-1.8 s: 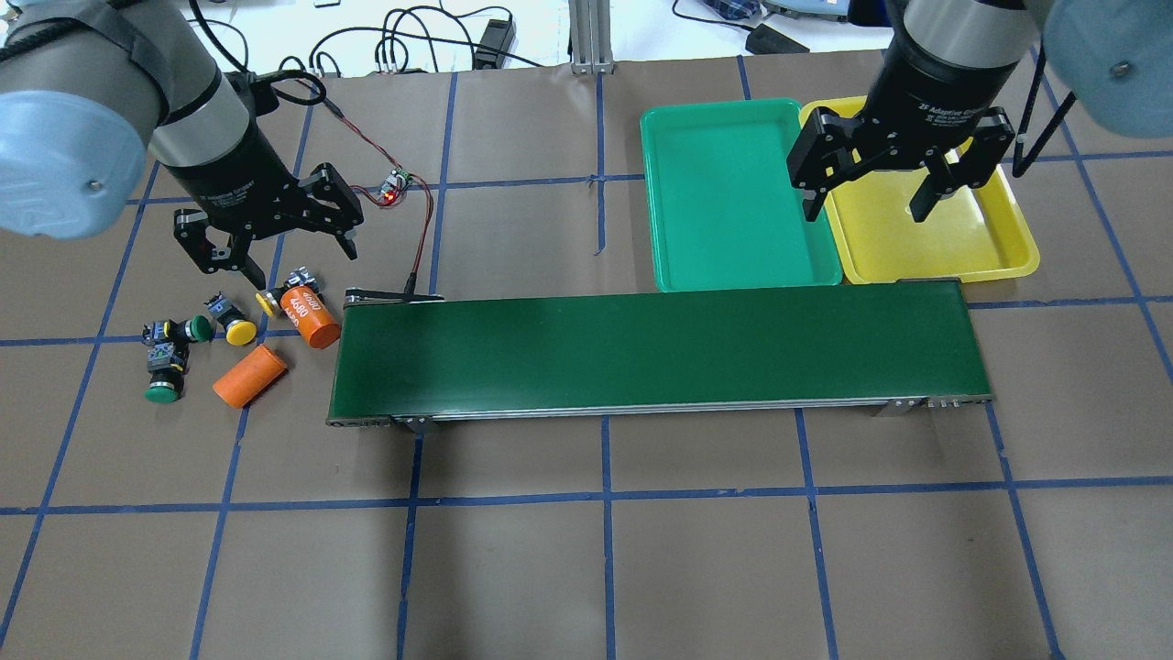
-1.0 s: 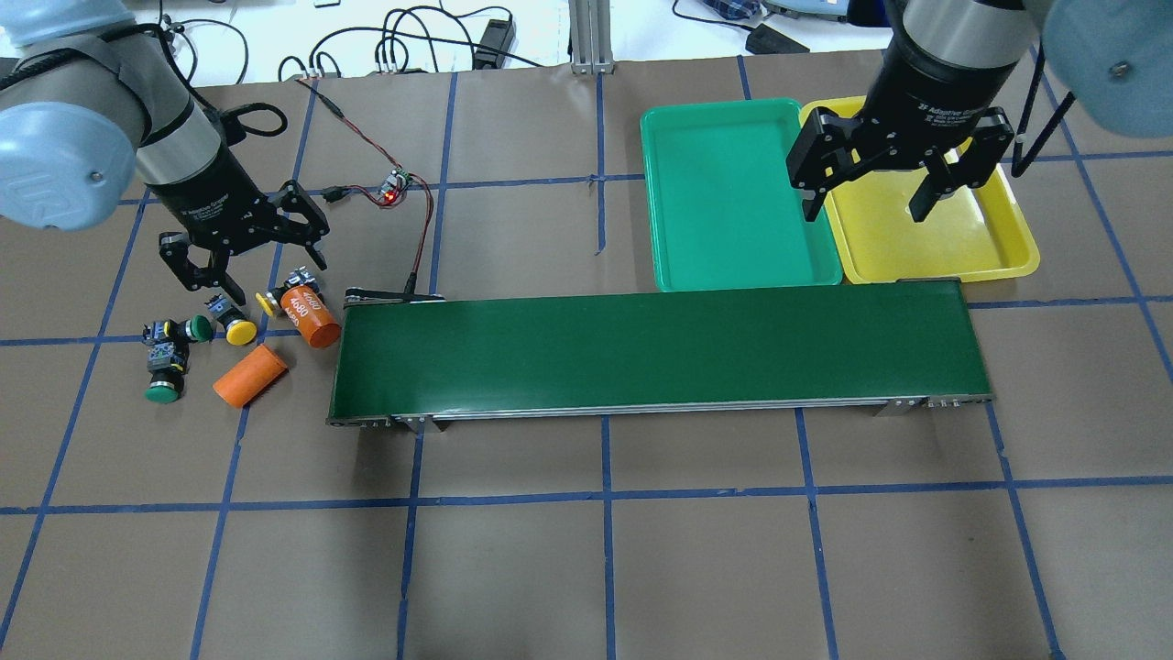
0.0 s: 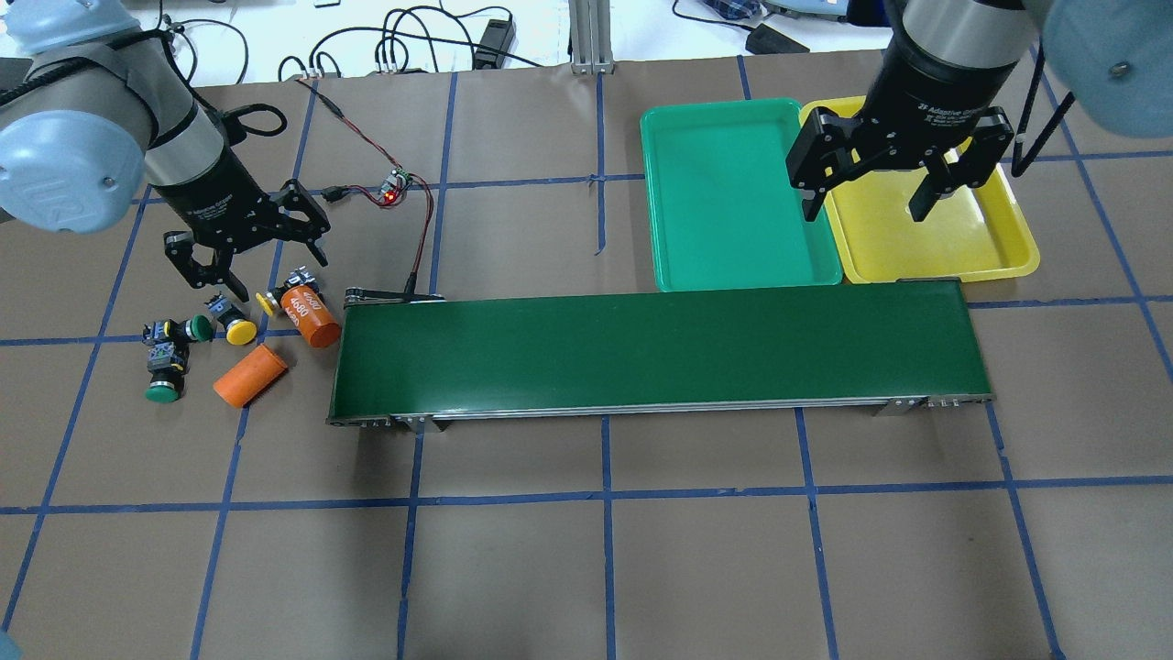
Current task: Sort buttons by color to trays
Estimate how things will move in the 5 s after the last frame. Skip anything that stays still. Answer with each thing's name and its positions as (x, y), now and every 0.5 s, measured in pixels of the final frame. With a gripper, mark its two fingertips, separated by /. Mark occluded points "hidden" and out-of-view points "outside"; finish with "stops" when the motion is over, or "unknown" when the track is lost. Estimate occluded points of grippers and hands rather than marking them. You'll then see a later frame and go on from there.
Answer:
robot's left gripper: (250, 296)/(321, 263) (250, 296)/(322, 264) (250, 298)/(321, 266) (251, 298)/(322, 266) (252, 298)/(322, 266) (252, 298)/(323, 266) (251, 296)/(322, 264) (250, 295)/(322, 263) (249, 294)/(321, 262) (292, 263)/(373, 243) (277, 243)/(367, 234)

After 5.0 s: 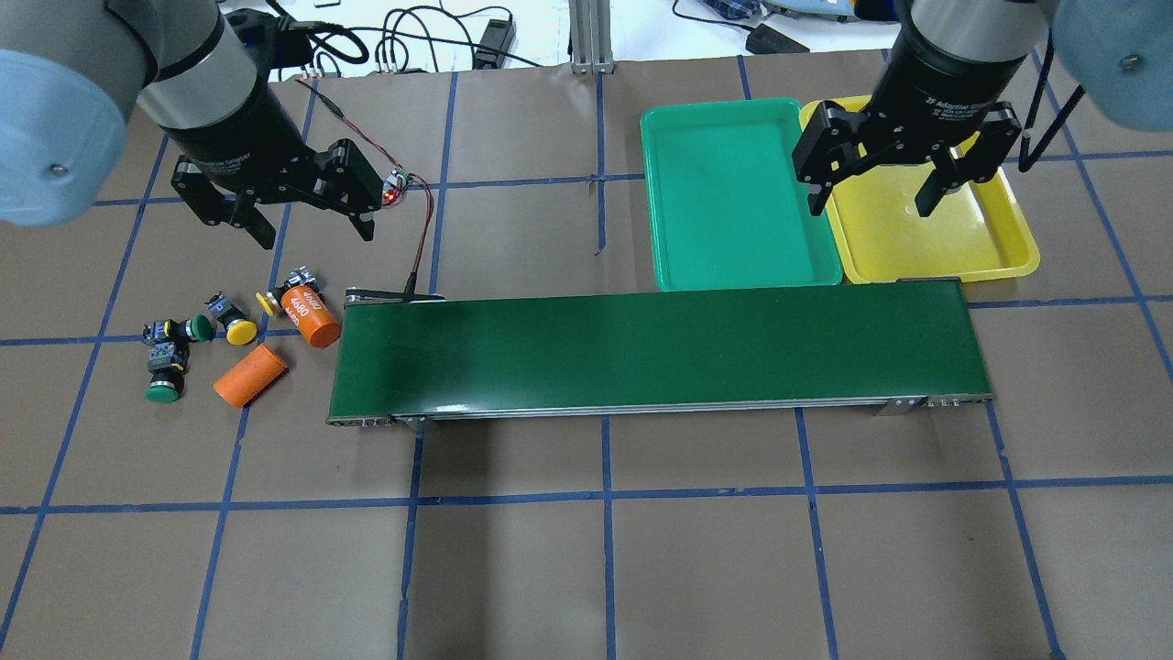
robot's left gripper: (277, 242)/(367, 234) (276, 235)/(366, 228) (276, 236)/(366, 229) (277, 237)/(367, 229) (279, 238)/(369, 230) (278, 241)/(367, 233) (230, 253)/(303, 224) (236, 294)/(297, 257) (261, 319)/(314, 281) (280, 328)/(330, 290) (302, 336)/(334, 313)
robot's right gripper: (816, 207)/(915, 209) (817, 206)/(916, 208) (819, 202)/(919, 204) (820, 191)/(920, 193) (816, 111)/(916, 118) (815, 123)/(917, 131) stops

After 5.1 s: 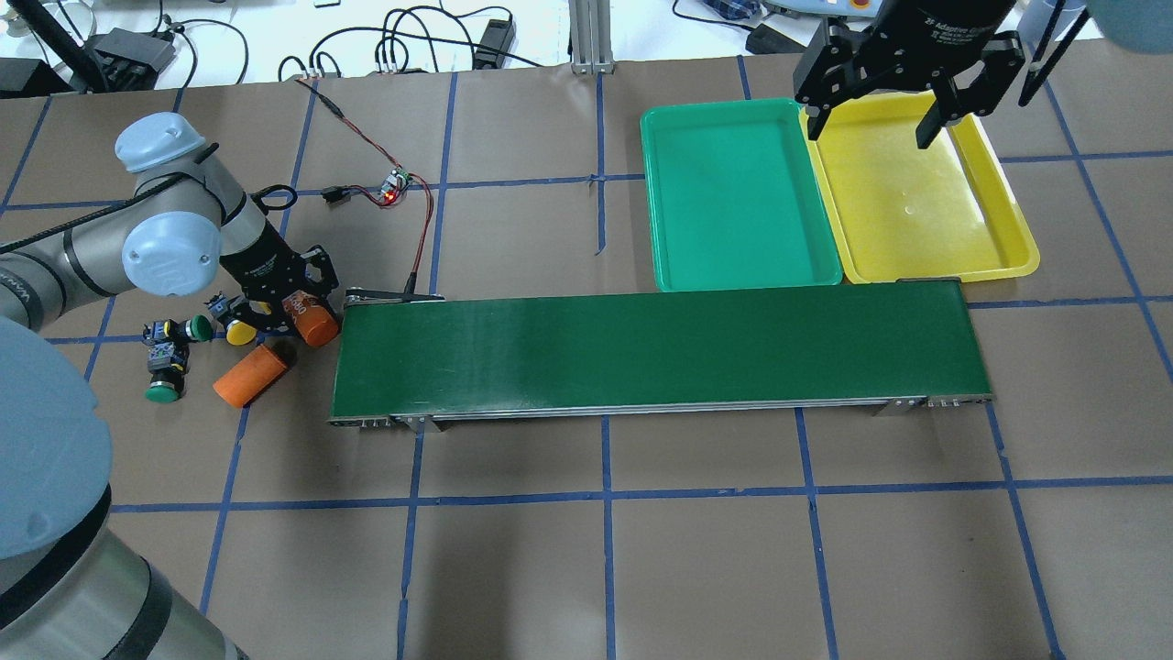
orange cylinder marked 4680: (310, 317) (286, 297) (312, 299) (353, 314) (378, 330) (403, 346) (420, 345) (438, 343) (454, 342) (469, 342) (484, 341)
robot's left gripper: (302, 333)/(330, 314) (281, 314)/(311, 297) (292, 312)/(323, 291) (368, 347)/(392, 320) (390, 359)/(413, 329) (354, 349)/(399, 298) (251, 340)/(315, 302) (180, 354)/(243, 341) (205, 377)/(253, 390) (214, 368)/(258, 387) (237, 367)/(266, 381)
robot's right gripper: (816, 131)/(916, 140) (818, 132)/(919, 140) (819, 133)/(919, 142) (819, 134)/(920, 143) (824, 156)/(926, 164) (826, 175)/(928, 183) stops

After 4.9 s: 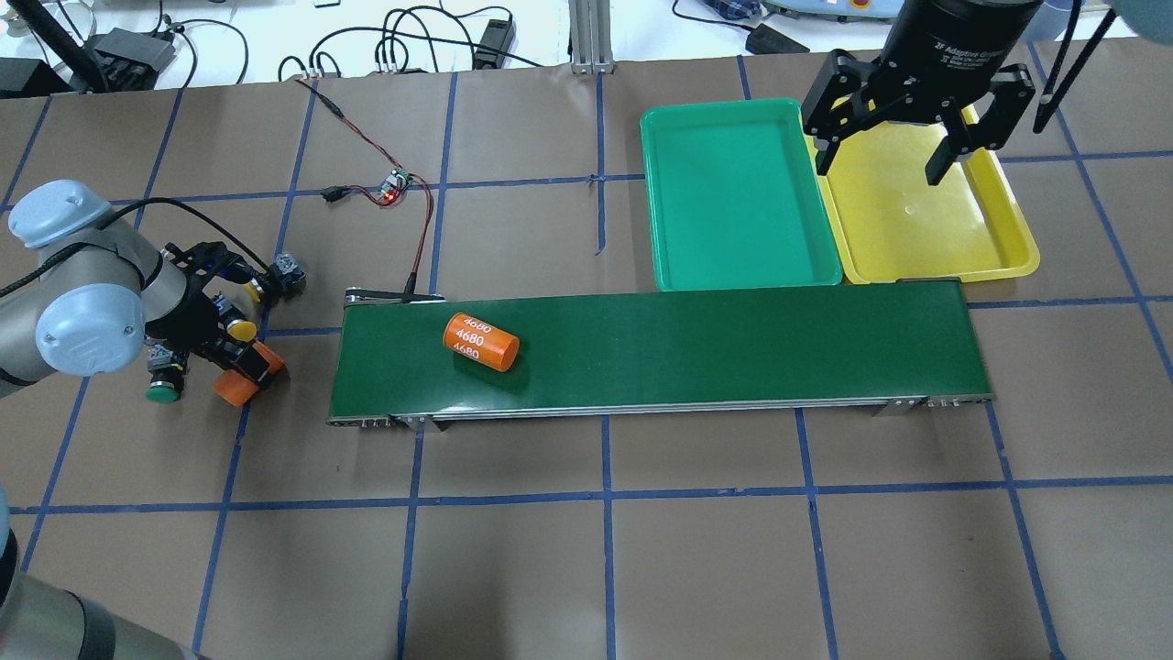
orange cylinder marked 4680: (480, 341) (496, 340) (512, 340) (528, 339) (543, 340) (559, 341) (575, 341) (591, 340) (607, 339) (625, 339) (640, 339)
plain orange cylinder: (249, 376) (281, 355) (312, 335) (357, 332) (399, 345) (418, 356) (433, 353) (449, 351) (465, 350) (482, 350) (498, 349)
yellow push button: (273, 280) hidden hidden hidden hidden hidden hidden (273, 280) (273, 281) (277, 283) (303, 291)
robot's left gripper: (233, 367)/(269, 383) (241, 357)/(264, 368) (280, 324)/(301, 344) (373, 323)/(384, 352) (394, 340)/(403, 372) (362, 312)/(382, 369) (274, 254)/(307, 294) (254, 229)/(284, 263) (265, 257)/(294, 287) (277, 272)/(294, 288) (282, 268)/(296, 284)
robot's right gripper: (824, 168)/(925, 178) (823, 167)/(924, 177) (823, 168)/(924, 178) (823, 168)/(924, 178) (824, 169)/(925, 178) (824, 169)/(926, 178) (824, 169)/(925, 177) (828, 164)/(929, 172) (852, 158)/(953, 169) stops

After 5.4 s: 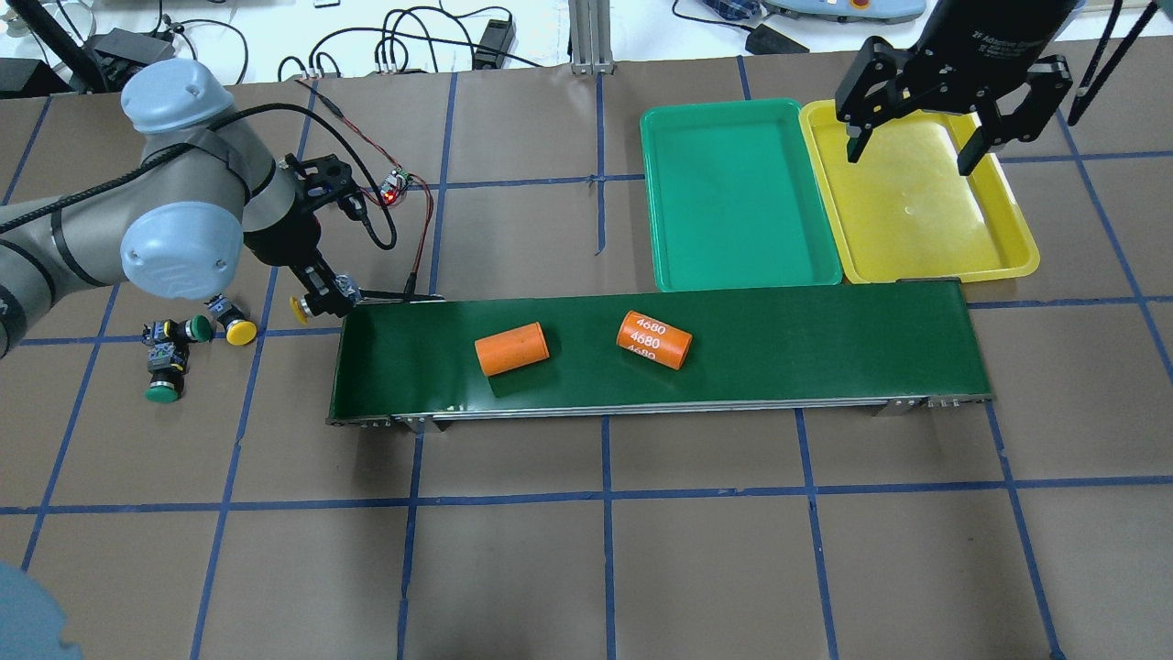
orange cylinder marked 4680: (653, 339) (670, 339) (685, 339) (702, 337) (719, 337) (736, 337) (753, 337) (769, 337) (783, 337) (799, 337) (816, 337)
plain orange cylinder: (511, 348) (527, 348) (544, 346) (561, 346) (577, 346) (594, 345) (610, 345) (626, 344) (640, 343) (656, 343) (672, 342)
yellow push button: (324, 297) (402, 322) (421, 343) (430, 346) (446, 346) (461, 345) (476, 345) (492, 344) (506, 343) (521, 343) (536, 343)
robot's left gripper: (333, 290)/(346, 310) (414, 313)/(423, 339) (427, 337)/(434, 363) (375, 315)/(396, 360) (272, 275)/(316, 306) (210, 294)/(269, 294) (190, 313)/(253, 296) (182, 358)/(241, 325) (188, 353)/(244, 316) (216, 348)/(261, 320) (244, 333)/(269, 318)
robot's right gripper: (855, 154)/(957, 167) (857, 155)/(959, 168) (854, 156)/(955, 169) (854, 157)/(955, 169) (854, 158)/(954, 168) (854, 160)/(954, 168) (838, 164)/(939, 171) (806, 170)/(906, 174) stops

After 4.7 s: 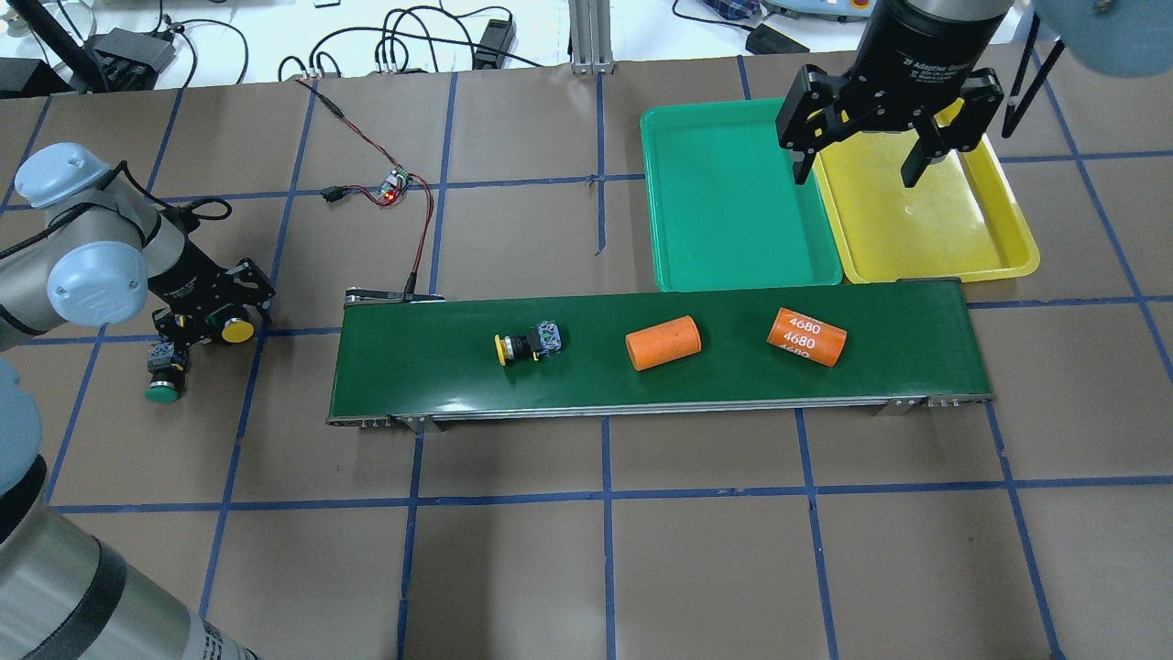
orange cylinder marked 4680: (806, 337) (824, 336) (839, 335) (854, 337) (869, 339) (884, 339) (899, 337) (915, 337) (931, 337) (946, 337) (963, 336)
plain orange cylinder: (663, 343) (679, 342) (695, 341) (710, 340) (726, 339) (741, 339) (756, 339) (771, 338) (787, 337) (803, 337) (818, 336)
yellow push button: (528, 343) (544, 343) (560, 343) (574, 342) (590, 341) (603, 341) (618, 341) (634, 340) (649, 339) (664, 339) (681, 338)
yellow push button: (229, 317) (225, 303) (224, 300) (279, 318) (368, 348) (392, 346) (400, 352) (410, 349) (423, 349) (438, 350) (454, 349)
robot's left gripper: (230, 343)/(270, 318) (250, 326)/(263, 319) (250, 328)/(257, 326) (296, 332)/(302, 332) (369, 378)/(373, 381) (387, 362)/(389, 367) (388, 358)/(399, 380) (375, 334)/(397, 381) (309, 267)/(337, 306) (211, 263)/(241, 293) (178, 286)/(202, 320)

